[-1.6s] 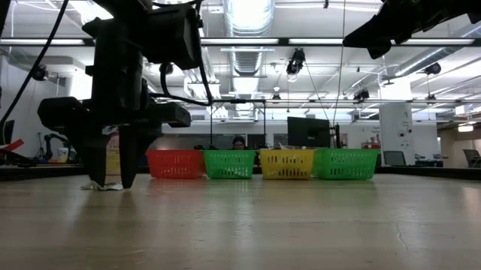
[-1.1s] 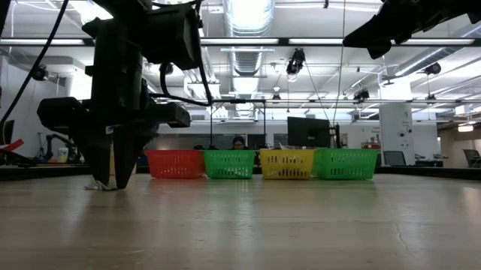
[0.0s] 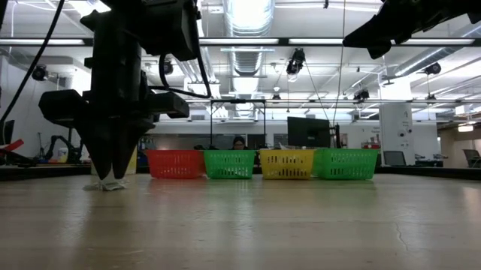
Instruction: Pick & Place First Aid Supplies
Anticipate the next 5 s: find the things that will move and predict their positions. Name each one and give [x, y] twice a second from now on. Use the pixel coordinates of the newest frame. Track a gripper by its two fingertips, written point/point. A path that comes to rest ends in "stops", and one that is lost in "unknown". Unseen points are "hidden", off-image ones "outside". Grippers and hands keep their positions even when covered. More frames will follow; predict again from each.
small white sachet: [110, 177] [119, 152] [143, 122] [189, 99] [192, 114] [185, 140] [181, 154] [181, 154] hidden hidden hidden
robot's left gripper: [110, 169]/[121, 169] [115, 168]/[116, 168] [138, 111]/[139, 111] [190, 81]/[190, 81] [190, 100]/[190, 100] [183, 131]/[183, 131] [182, 142]/[182, 142] [181, 143]/[181, 143] [178, 140]/[184, 144] [176, 124]/[183, 128] [181, 110]/[189, 108]

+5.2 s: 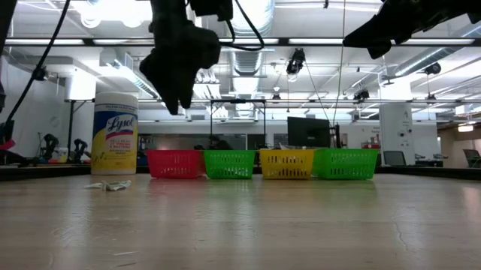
flat white wrapped bandage: [97, 186] [97, 186] [97, 186] [97, 186] [97, 186] [100, 185] [109, 181] [107, 178] [113, 135] [152, 78] [182, 51]
robot's left gripper: [175, 108]/[185, 104] [141, 120]/[146, 118] [123, 135]/[116, 140] [113, 148]/[102, 151] [106, 160]/[93, 165] [105, 176]/[92, 182] [96, 188]/[90, 191] [97, 184]/[97, 184] [99, 141]/[99, 141] [148, 82]/[148, 82] [180, 48]/[180, 48]

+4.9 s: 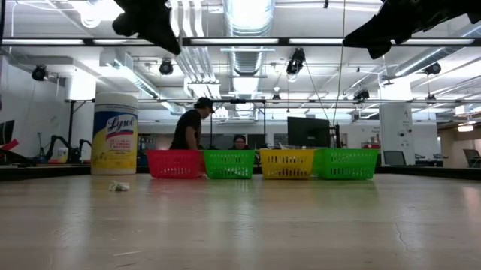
flat white wrapped bandage: [180, 43] [187, 83] [188, 121] [182, 142] hidden hidden hidden hidden hidden hidden hidden
robot's left gripper: [176, 48]/[176, 48] [194, 69]/[194, 69] [188, 113]/[188, 113] [177, 140]/[177, 140] [170, 150]/[170, 150] [166, 156]/[168, 158] [168, 138]/[175, 141] [163, 115]/[176, 113] [139, 128]/[149, 128] [123, 160]/[132, 160] [120, 174]/[127, 175]

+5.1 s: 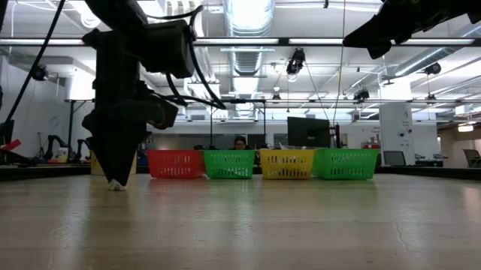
crinkled white printed packet: [119, 186] [122, 185] [131, 184] [158, 149] [187, 87] [182, 78] hidden hidden hidden hidden hidden
robot's left gripper: [118, 175]/[124, 176] [123, 178]/[127, 178] [127, 177]/[127, 177] [147, 140]/[147, 140] [178, 76]/[178, 76] [171, 73]/[171, 73] [169, 106]/[169, 106] [173, 140]/[173, 140] [172, 148]/[175, 148] [178, 117]/[192, 114] [174, 28]/[182, 15]

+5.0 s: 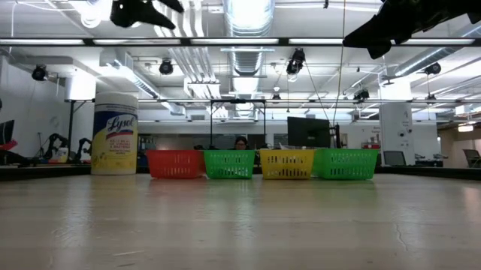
robot's left gripper: [174, 28]/[182, 15] outside outside [128, 31]/[123, 12] [120, 62]/[115, 45] [120, 72]/[119, 58] [120, 76]/[119, 63] stops
robot's right gripper: [344, 42]/[343, 44] [344, 42]/[343, 44] [350, 44]/[349, 47] [377, 20]/[376, 25] [391, 34]/[389, 38] [387, 72]/[385, 75] [379, 79]/[377, 82] stops

